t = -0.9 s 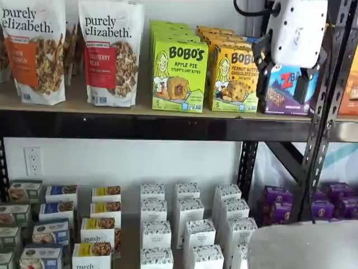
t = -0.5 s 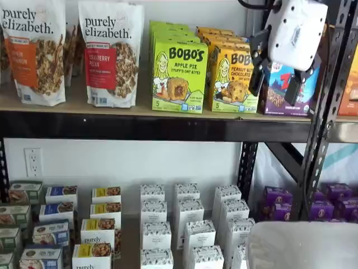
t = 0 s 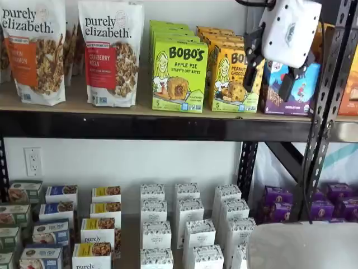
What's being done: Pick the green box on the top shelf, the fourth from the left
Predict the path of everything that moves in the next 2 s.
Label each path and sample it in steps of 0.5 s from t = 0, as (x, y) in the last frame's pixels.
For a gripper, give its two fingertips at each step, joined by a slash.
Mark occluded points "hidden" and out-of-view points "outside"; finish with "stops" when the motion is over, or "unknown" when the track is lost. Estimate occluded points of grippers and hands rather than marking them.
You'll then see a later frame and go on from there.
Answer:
white gripper with black fingers: (247, 91)/(284, 100) (233, 86)/(268, 95) (219, 77)/(255, 86) (210, 68)/(247, 75) (201, 66)/(234, 72)

